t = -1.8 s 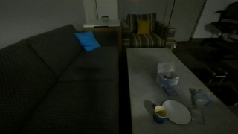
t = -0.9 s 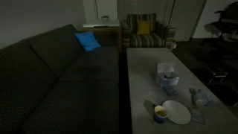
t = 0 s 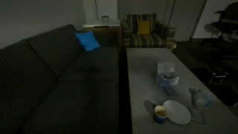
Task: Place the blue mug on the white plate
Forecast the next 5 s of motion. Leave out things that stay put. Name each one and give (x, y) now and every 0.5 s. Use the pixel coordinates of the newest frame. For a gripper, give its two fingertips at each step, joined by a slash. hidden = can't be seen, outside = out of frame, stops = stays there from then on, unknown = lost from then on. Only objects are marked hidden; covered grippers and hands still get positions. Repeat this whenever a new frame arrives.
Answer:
gripper: outside (198, 0)/outside (177, 19)/(163, 15) (176, 41)/(162, 39) (173, 47)/(159, 46) (171, 70)/(157, 72) (173, 83)/(160, 89) (172, 88)/(159, 94) (170, 101)/(158, 108) (167, 100)/(154, 107) (159, 102)/(146, 107)

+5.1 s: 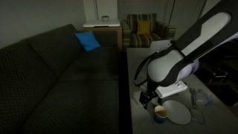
gripper: (159, 103)/(146, 108) (160, 101)/(148, 105) (165, 98)/(153, 102) (163, 99)/(152, 103) (164, 103)/(153, 107) (165, 103)/(154, 108) (165, 103)/(153, 108) (160, 102)/(148, 107) (159, 101)/(147, 106) (159, 108)/(146, 113) (159, 108)/(146, 112)

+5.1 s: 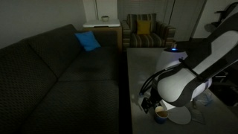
blue mug: (161, 114) (161, 114) (161, 114) (161, 114) (159, 115) (159, 114) (159, 113) (164, 110) (171, 108) (177, 106) (178, 105)
gripper: (159, 107)/(146, 112) (160, 106)/(147, 111) (157, 107)/(147, 111) (155, 108)/(148, 111) (152, 109)/(151, 110) (152, 109)/(150, 110) (151, 108)/(149, 108) (156, 105)/(155, 105) (165, 100)/(163, 101) (172, 98)/(170, 99) (174, 99)/(172, 99)

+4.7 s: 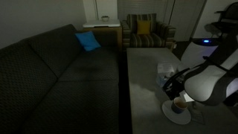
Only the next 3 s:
blue mug: (179, 105) (178, 105) (176, 105) (174, 106) stops
gripper: (173, 98)/(171, 99) (175, 100)/(173, 100) (170, 100)/(168, 100) (170, 101)/(168, 101) (170, 102)/(168, 102) (173, 102)/(164, 102) (174, 98)/(160, 99)

